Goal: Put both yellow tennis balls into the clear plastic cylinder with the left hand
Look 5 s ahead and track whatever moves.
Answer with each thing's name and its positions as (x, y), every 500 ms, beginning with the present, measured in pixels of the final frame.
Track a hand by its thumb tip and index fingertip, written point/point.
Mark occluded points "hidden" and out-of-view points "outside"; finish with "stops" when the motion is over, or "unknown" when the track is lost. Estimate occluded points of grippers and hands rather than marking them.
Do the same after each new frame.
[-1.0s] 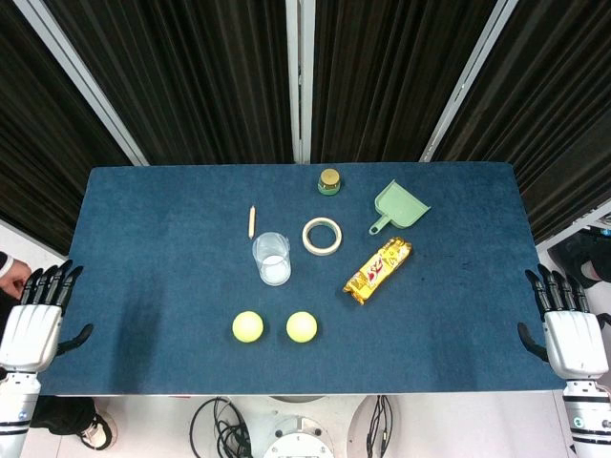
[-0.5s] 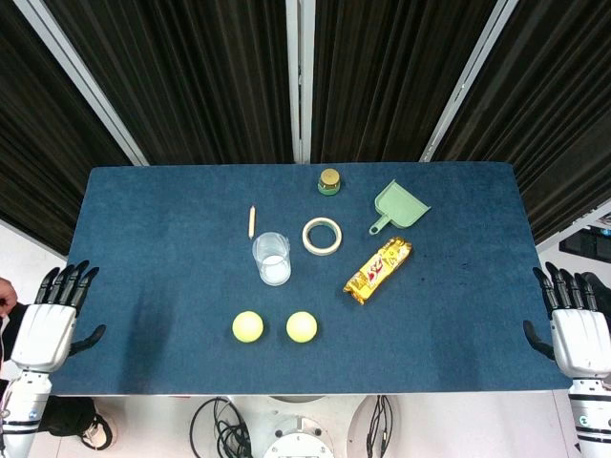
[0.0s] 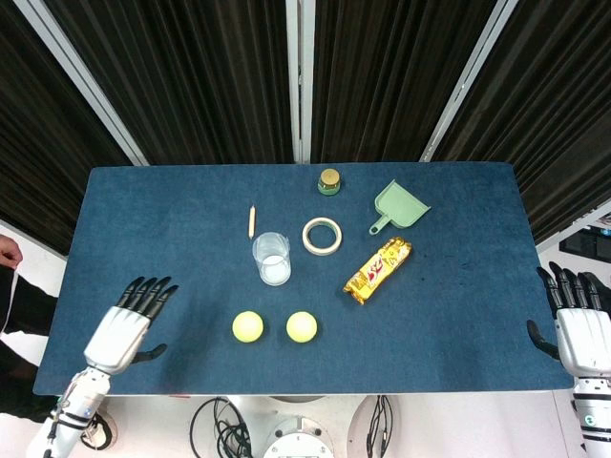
yellow tennis ball: (247, 326) (247, 326) (247, 326) (248, 327) (243, 320) (233, 280) (253, 251) (268, 245) (271, 246) (274, 264) (273, 267)
left robot hand: (165, 345)/(178, 286) (223, 353)/(248, 298) (234, 353)/(261, 304) (241, 351)/(263, 314) (240, 340)/(257, 307) (237, 299)/(245, 265) (259, 270)/(265, 235) (275, 264)/(280, 231) (276, 262)/(289, 216) (284, 301)/(305, 252) (292, 357)/(322, 323)
right robot hand: (529, 321)/(537, 267) (532, 322)/(539, 268) (535, 322)/(544, 268) (544, 318)/(557, 263) (545, 317)/(559, 264) (540, 318)/(552, 265) (532, 318)/(542, 265) (534, 317)/(544, 264) stops
human hand: (15, 266)/(19, 262) (16, 252)/(21, 246) (10, 299)/(13, 293) (10, 294)/(11, 288) (15, 261)/(18, 255) (15, 269)/(19, 264) (11, 300)/(14, 294) (14, 288)/(15, 281) (20, 264)/(22, 258) (21, 285)/(23, 277) (5, 309)/(11, 299)

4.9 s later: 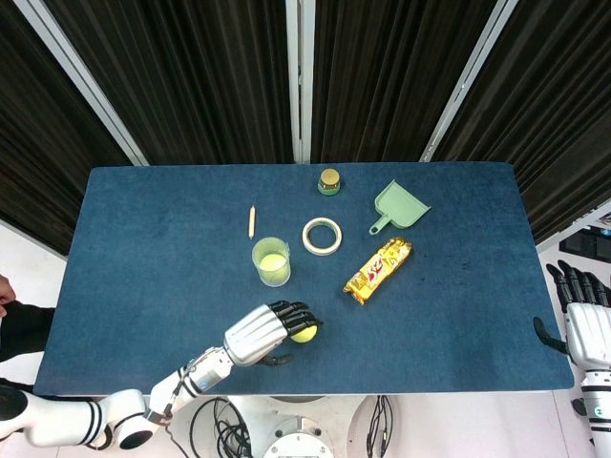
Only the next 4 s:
yellow tennis ball: (302, 326) (302, 326) (302, 327) (304, 324) (288, 281) (271, 248) (269, 253) stops
left robot hand: (292, 358)/(322, 323) (292, 354)/(324, 320) (294, 349)/(322, 318) (302, 343)/(319, 316) (291, 299)/(302, 270) (277, 266)/(284, 235) (273, 260)/(285, 217) (240, 269)/(253, 221) (136, 302)/(140, 249)
human hand: (4, 314)/(10, 303) (10, 289)/(16, 280) (10, 281)/(17, 271) (3, 299)/(10, 290) (2, 295)/(9, 288) (8, 275)/(14, 267) (6, 277)/(13, 272) (2, 295)/(8, 289) (2, 294)/(8, 286)

